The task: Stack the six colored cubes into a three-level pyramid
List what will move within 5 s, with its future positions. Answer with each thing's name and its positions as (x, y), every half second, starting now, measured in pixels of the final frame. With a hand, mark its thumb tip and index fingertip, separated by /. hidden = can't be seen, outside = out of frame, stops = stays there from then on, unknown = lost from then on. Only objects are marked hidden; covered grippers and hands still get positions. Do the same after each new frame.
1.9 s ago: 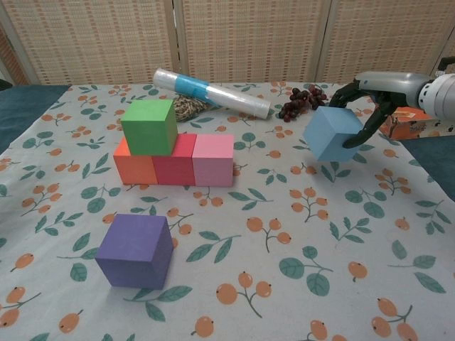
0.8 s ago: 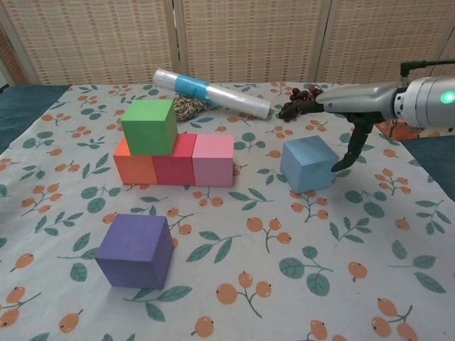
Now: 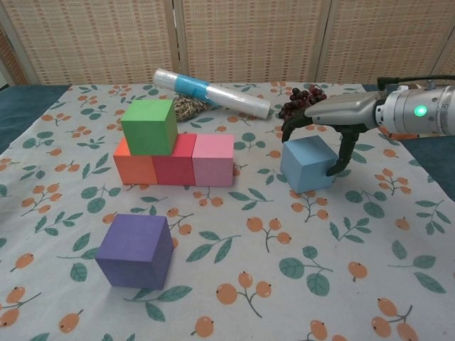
light blue cube: (309, 163) (307, 159) (286, 130) (254, 113) (220, 116) (211, 120) (198, 123) (197, 125) stops
right robot hand: (328, 174)/(284, 142) (326, 169)/(290, 139) (304, 142)/(272, 105) (270, 126)/(244, 86) (231, 128)/(210, 88) (223, 132)/(203, 92) (209, 136)/(191, 95) (208, 137)/(190, 97) (207, 139)/(187, 99) (213, 137)/(193, 99) (211, 137)/(193, 99)

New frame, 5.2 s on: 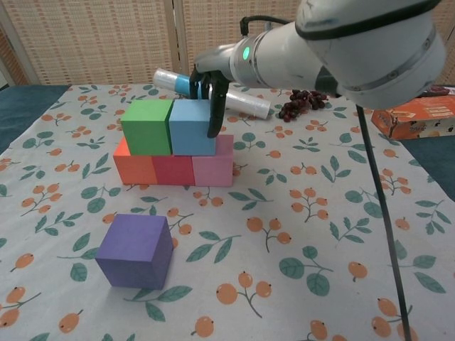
right robot hand: (210, 136)/(193, 99) (208, 137)/(191, 100) (207, 137)/(191, 100) (205, 138)/(189, 100) (204, 140)/(186, 97) (200, 140)/(180, 90) (190, 138)/(168, 79) (182, 136)/(161, 76) (179, 134)/(161, 74) (178, 135)/(158, 75) (197, 132)/(171, 69)

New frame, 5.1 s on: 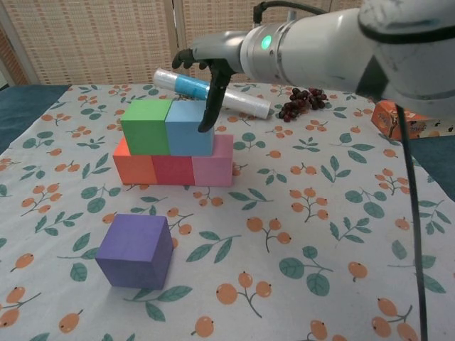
purple cube: (136, 251) (136, 251) (136, 251) (136, 251) (132, 241) (122, 198) (113, 71) (147, 65) (160, 71) (162, 81) (163, 85)
left robot hand: outside outside (43, 237)/(104, 176) (99, 270)/(161, 202) (118, 262)/(168, 203) (114, 213)/(154, 167) (105, 74)/(141, 34) (141, 66)/(175, 35) (154, 72)/(188, 46) (156, 82)/(191, 58) (158, 85)/(191, 62)
right robot hand: (201, 131)/(175, 67) (298, 98)/(264, 20) (384, 97)/(353, 14) (426, 105)/(396, 22) (444, 109)/(416, 27) (454, 110)/(430, 26) outside outside outside outside outside

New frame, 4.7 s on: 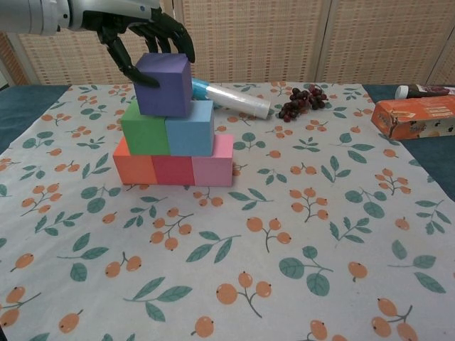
left robot hand: (159, 85)/(192, 62) (157, 85)/(191, 62) (156, 88)/(189, 65) (158, 89)/(191, 65) (159, 90)/(193, 65) (159, 91)/(196, 62) (156, 90)/(196, 60) (150, 98)/(195, 58) (139, 86)/(183, 37) (117, 80)/(154, 33) (43, 113)/(69, 81)

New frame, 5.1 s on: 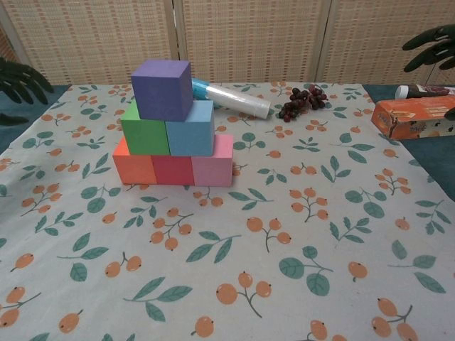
left robot hand: (28, 120)/(53, 91) (26, 178)/(60, 143) (53, 208)/(95, 162) (69, 210)/(111, 165) (74, 209)/(114, 166) (78, 209)/(116, 166) (81, 210)/(117, 166) (82, 210)/(119, 166) (67, 198)/(108, 153) (70, 175)/(110, 128) (82, 180)/(123, 135)
right robot hand: (446, 116)/(403, 48) (358, 144)/(318, 97) (290, 161)/(259, 123) (264, 173)/(238, 136) (271, 178)/(245, 142) (261, 181)/(236, 146) (255, 180)/(232, 145) (258, 178)/(235, 143) (269, 166)/(244, 131) (260, 146)/(232, 111) (246, 154)/(219, 119)

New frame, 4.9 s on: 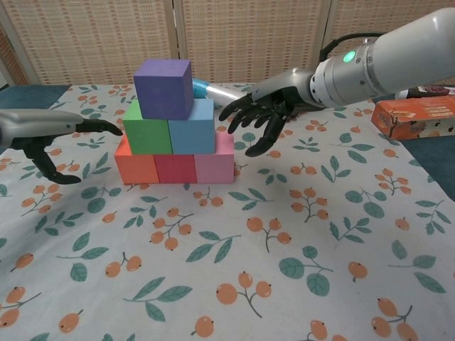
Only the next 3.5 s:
left robot hand: (80, 180)/(122, 134) (87, 182)/(126, 138) (92, 183)/(129, 138) (91, 185)/(129, 139) (87, 185)/(128, 140) outside outside outside
right robot hand: (247, 153)/(220, 119) (243, 154)/(217, 119) (240, 155)/(215, 119) (241, 155)/(216, 119) (252, 148)/(227, 111) (320, 99)/(294, 53) (365, 66)/(339, 14) outside

